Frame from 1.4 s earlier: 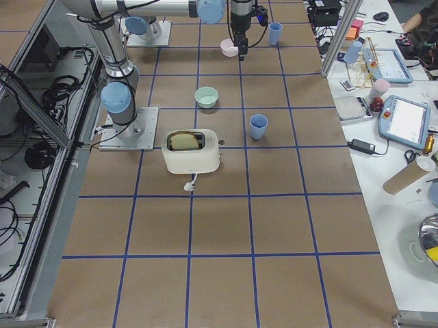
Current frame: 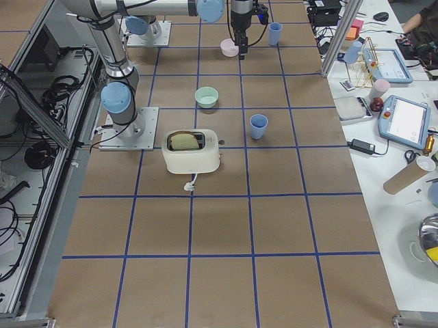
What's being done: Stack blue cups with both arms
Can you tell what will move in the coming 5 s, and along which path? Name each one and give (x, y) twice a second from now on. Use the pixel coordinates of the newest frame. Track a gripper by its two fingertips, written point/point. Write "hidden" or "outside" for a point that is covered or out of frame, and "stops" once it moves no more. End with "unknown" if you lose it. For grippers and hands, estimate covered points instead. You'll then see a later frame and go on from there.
blue cup: (274, 33) (274, 33) (274, 33) (273, 35) (271, 38) (250, 50) (229, 61) (222, 65) stops
left gripper: (242, 59)/(242, 55) (241, 60)/(241, 55) (241, 60)/(241, 55) (241, 60)/(241, 55) (241, 60)/(241, 55) (241, 62)/(241, 57) (241, 63)/(241, 58) (243, 70)/(243, 65) (247, 78)/(247, 73) (251, 86)/(251, 81) (255, 105)/(255, 99)
right gripper: outside outside (276, 36)/(276, 31) (274, 37)/(274, 33) (272, 38)/(272, 35) (252, 49)/(252, 46) (232, 60)/(232, 57) outside outside outside outside

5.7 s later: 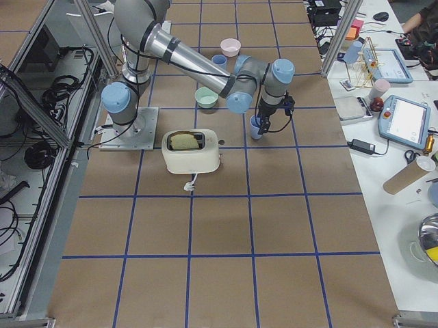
blue cup: (258, 126) (258, 126) (256, 119) (248, 93) (240, 67) (230, 58) (220, 49) (220, 55) (219, 59) stops
left gripper: (262, 135)/(261, 127) (261, 133)/(261, 128) (258, 125)/(258, 121) (250, 96)/(250, 93) (242, 68)/(242, 66) (231, 59)/(231, 56) (220, 50)/(220, 47) (219, 53)/(219, 50) (223, 57)/(223, 52) (237, 60)/(237, 56) (245, 55)/(245, 51)

